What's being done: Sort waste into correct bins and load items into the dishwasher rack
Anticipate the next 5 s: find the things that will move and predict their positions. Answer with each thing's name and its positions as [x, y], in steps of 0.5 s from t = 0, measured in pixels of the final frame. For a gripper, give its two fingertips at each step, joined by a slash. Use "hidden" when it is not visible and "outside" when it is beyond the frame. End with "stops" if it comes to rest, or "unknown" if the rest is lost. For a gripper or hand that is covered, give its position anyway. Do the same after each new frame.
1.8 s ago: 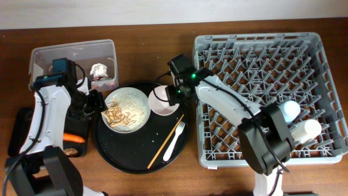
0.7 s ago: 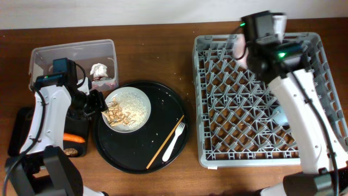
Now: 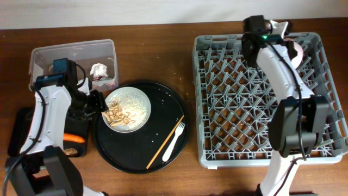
pink bowl: [293, 54] [288, 54] [285, 55] [270, 68] [265, 71] stops
grey plate: [126, 110] [126, 110] [126, 110] [126, 110] [126, 110] [126, 110] [126, 110] [127, 109] [123, 117] [117, 123] [104, 115]
rice and food scraps: [125, 112] [125, 112] [125, 112] [125, 112] [125, 112] [125, 112] [125, 112] [126, 111] [122, 119] [116, 125] [104, 119]
wooden chopstick: [165, 142] [165, 142] [165, 142] [165, 142] [165, 142] [165, 142] [165, 142] [164, 143] [161, 151] [164, 148] [164, 148]
white plastic fork: [174, 142] [174, 142] [174, 142] [174, 142] [174, 142] [174, 142] [174, 142] [172, 144] [170, 151] [172, 147] [172, 147]
round black tray: [141, 127] [141, 127] [141, 127] [141, 127] [141, 127] [141, 127] [141, 127] [141, 127] [137, 135] stops
robot's left gripper: [91, 116]/[107, 109] [93, 115]/[108, 108] [94, 115]/[110, 108] [94, 115]/[110, 108] [106, 112]/[122, 107] [149, 103]/[164, 101] [146, 104]/[160, 100] [149, 104]/[153, 103] [146, 112]/[146, 112] [141, 115]/[141, 115] [130, 109]/[130, 109]
robot's right gripper: [295, 54]/[296, 54] [301, 51]/[301, 51] [287, 52]/[287, 52] [264, 64]/[273, 60] [262, 76]/[293, 83] [255, 89]/[285, 96] stops

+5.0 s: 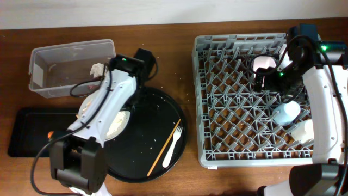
grey plate: [104, 115] [88, 114] [71, 113] [73, 115] [74, 116] [73, 111] [72, 109] [64, 109] [60, 107] [92, 107] [128, 111]
rice and food scraps: [104, 119] [85, 120] [65, 121] [66, 123] [67, 126] stops
robot's left gripper: [130, 109]/[130, 109] [95, 102]/[95, 102] [87, 97]/[87, 97] [91, 96]/[91, 96] [81, 97]/[81, 97] [68, 101]/[68, 101] [68, 99]/[68, 99] [57, 104]/[57, 104] [54, 103]/[54, 103] [95, 96]/[95, 96] [150, 108]/[150, 108]

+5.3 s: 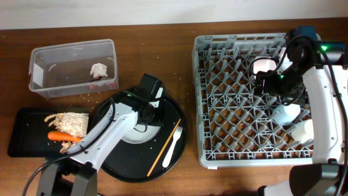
grey plate: [139, 120] [139, 120] [139, 120] [156, 104] hidden hidden hidden hidden hidden [224, 71] [224, 71]
wooden chopstick: [164, 148] [164, 148] [164, 148] [164, 147] [165, 146] [165, 146] [165, 146] [166, 144] [168, 142] [169, 140] [186, 132]
white plastic fork: [172, 147] [172, 147] [172, 147] [173, 146] [173, 145] [173, 145] [173, 145] [175, 143] [176, 141] [178, 138] [178, 138]
robot's left gripper: [156, 118]/[161, 118] [80, 128]/[104, 115] [71, 137]/[94, 122] stops
robot's right gripper: [255, 94]/[285, 101] [227, 91]/[255, 91] [152, 119]/[172, 111] [166, 120]/[166, 120] [285, 49]/[285, 49] [257, 74]/[257, 74] [209, 84]/[231, 85] [163, 118]/[189, 117] [155, 144]/[172, 146] [163, 138]/[176, 138] [173, 138]/[175, 138]

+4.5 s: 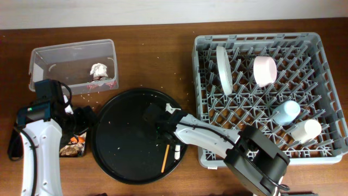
wooden chopstick: [169, 140] [186, 132] [203, 124] [212, 122] [212, 129] stops
white plastic fork: [178, 138] [178, 138] [179, 138] [179, 138] [179, 138] [179, 138] [192, 130] [208, 120] [206, 122] stops
robot's left gripper: [70, 138]/[95, 122] [70, 138]/[95, 122] [70, 138]/[95, 122] [70, 138]/[95, 122] [70, 138]/[95, 122] [70, 138]/[95, 122] [70, 138]/[95, 122] [70, 138]/[95, 122] [78, 132]/[102, 118] [87, 133]/[115, 128] [64, 143]/[98, 136]
robot's right gripper: [163, 138]/[176, 138] [173, 138]/[175, 138] [196, 108]/[197, 108] [207, 116]/[215, 116] [190, 111]/[201, 110] [175, 128]/[185, 126] [182, 124]/[182, 124] [209, 111]/[210, 110] [211, 102]/[220, 102] [242, 100]/[269, 104] [255, 118]/[286, 121]

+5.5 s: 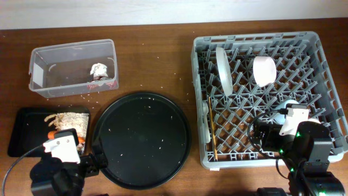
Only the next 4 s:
robot's left gripper: [64, 145]/[99, 138] [65, 145]/[99, 138] [65, 145]/[99, 138] [65, 145]/[99, 138] [69, 147]/[103, 141] [78, 120]/[110, 119] [88, 126]/[117, 125] stops
robot's right gripper: [255, 119]/[286, 122] [247, 122]/[275, 121] [243, 119]/[272, 117] stops

